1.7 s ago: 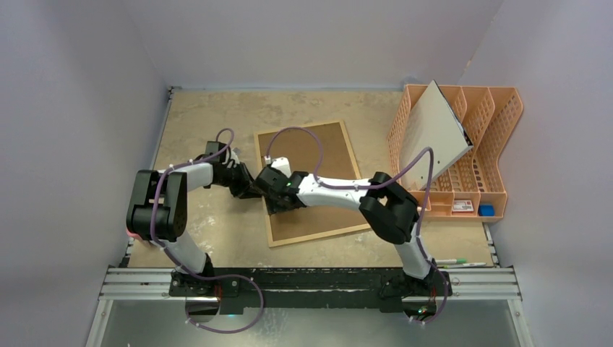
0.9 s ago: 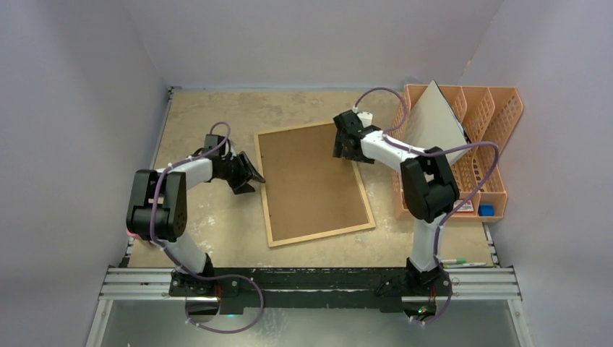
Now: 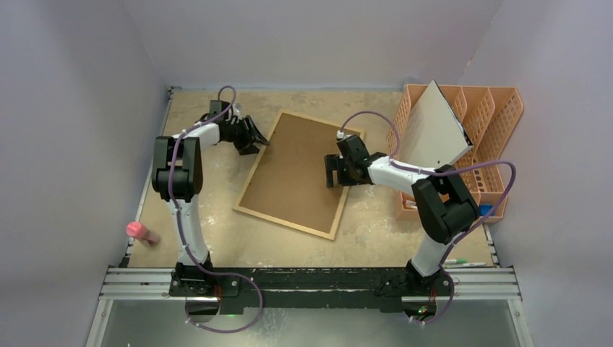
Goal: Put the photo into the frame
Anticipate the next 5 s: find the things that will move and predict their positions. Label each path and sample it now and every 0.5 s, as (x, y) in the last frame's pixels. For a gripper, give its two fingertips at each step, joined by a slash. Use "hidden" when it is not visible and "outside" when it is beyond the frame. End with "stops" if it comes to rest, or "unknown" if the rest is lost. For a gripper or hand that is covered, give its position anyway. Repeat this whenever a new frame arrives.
robot's left gripper: (262, 151)/(270, 144) (270, 135)/(278, 130) (264, 129)/(274, 121) (226, 162)/(238, 153) (229, 195)/(238, 189) (230, 200)/(236, 196) stops
robot's right gripper: (325, 186)/(347, 184) (298, 217)/(318, 211) (298, 194)/(321, 188) (258, 204)/(280, 192) (253, 219)/(272, 204) (253, 217)/(271, 204) stops

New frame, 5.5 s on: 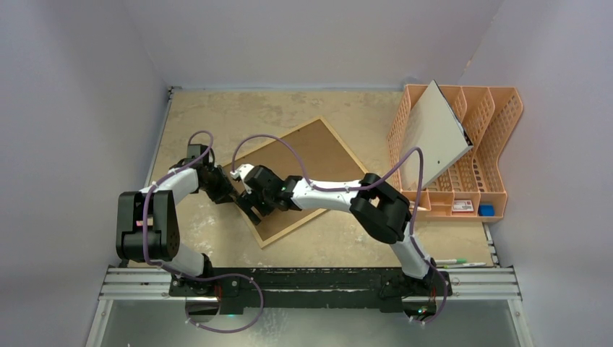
robot's left gripper: (232, 200)/(238, 195) (232, 199)/(238, 195) (232, 200)/(238, 195) (233, 199)/(238, 195) (233, 200)/(238, 195) (233, 199)/(238, 195) (233, 199)/(238, 195) (232, 200)/(238, 196) (232, 200)/(238, 195) (227, 201)/(238, 192) (223, 193)/(239, 180)
robot's right gripper: (252, 218)/(267, 202) (253, 216)/(268, 201) (253, 218)/(268, 202) (252, 218)/(267, 202) (252, 218)/(267, 202) (252, 218)/(267, 203) (254, 217)/(268, 202) (258, 219)/(268, 210) (261, 210)/(264, 207) (278, 178)/(291, 173) (329, 142)/(352, 143)

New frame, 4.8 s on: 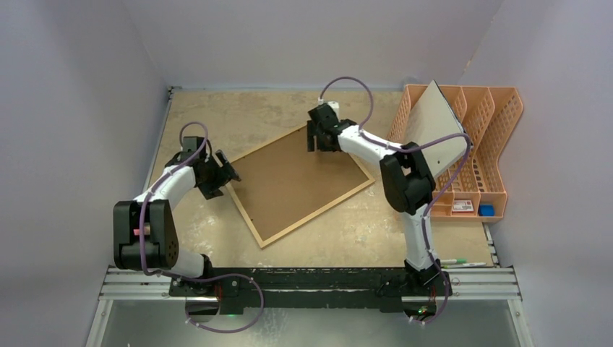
robot's left gripper: (222, 192)/(239, 179) (226, 196)/(237, 187) (228, 188)/(236, 182) (230, 153)/(238, 148) (210, 147)/(226, 136) (203, 172)/(221, 160) (221, 209)/(237, 195) (226, 202)/(241, 188) (237, 184)/(248, 170) (252, 158)/(262, 148) (253, 165)/(263, 157)
robot's right gripper: (315, 147)/(337, 147) (333, 145)/(356, 146) (329, 154)/(352, 155) (329, 180)/(350, 177) (334, 170)/(360, 171) (309, 114)/(333, 115) (304, 134)/(325, 133) (309, 141)/(330, 140) (326, 165)/(346, 164) (331, 184)/(352, 183) (331, 177)/(354, 179)

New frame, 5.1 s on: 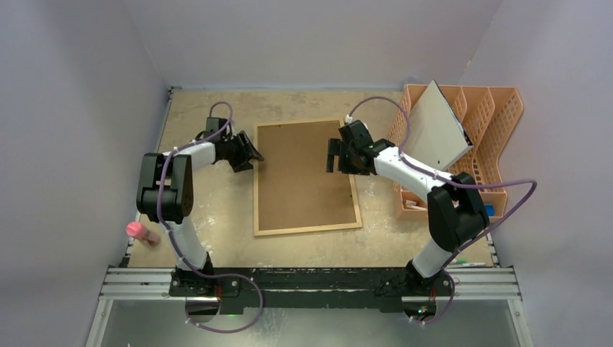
robot's left gripper: (253, 166)/(263, 159) (253, 186)/(259, 181) (258, 189)/(259, 188) stops
robot's right gripper: (328, 170)/(351, 172) (268, 169)/(288, 167) (264, 171)/(282, 167) (263, 171)/(282, 168) (263, 172)/(283, 168) (263, 170)/(278, 167) (266, 173)/(281, 169) stops

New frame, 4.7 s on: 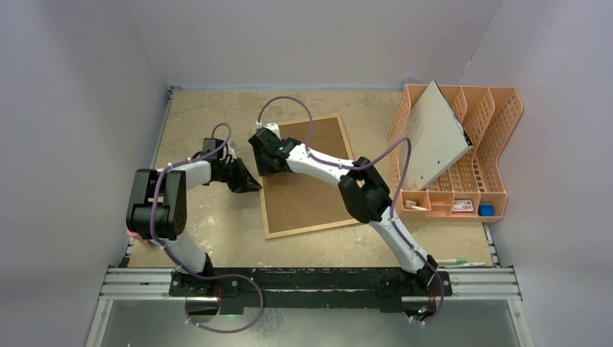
robot's left gripper: (258, 190)/(260, 189) (258, 190)/(260, 189) (258, 190)/(260, 189) (258, 190)/(260, 189) (258, 190)/(260, 189) (258, 190)/(259, 189) (257, 201)/(262, 197) (260, 202)/(262, 200) (260, 202)/(262, 200) (260, 202)/(262, 200) (256, 206)/(265, 199)
robot's right gripper: (268, 175)/(283, 172) (265, 174)/(282, 171) (265, 176)/(282, 173) (268, 177)/(283, 173) (269, 177)/(278, 175) (271, 171)/(279, 170) (277, 203)/(296, 198) (265, 208)/(284, 202) stops

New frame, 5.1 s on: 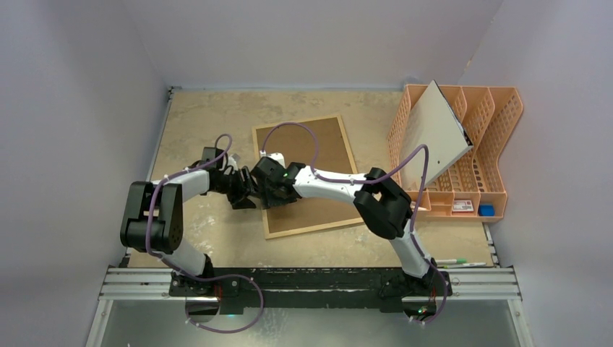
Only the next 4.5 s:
robot's right gripper: (269, 205)/(285, 202) (269, 205)/(285, 202) (269, 204)/(285, 201) (269, 204)/(285, 202) (270, 203)/(286, 201) (273, 204)/(287, 203) (278, 193)/(294, 192) (270, 196)/(288, 192) (267, 203)/(285, 195) (266, 205)/(284, 197)

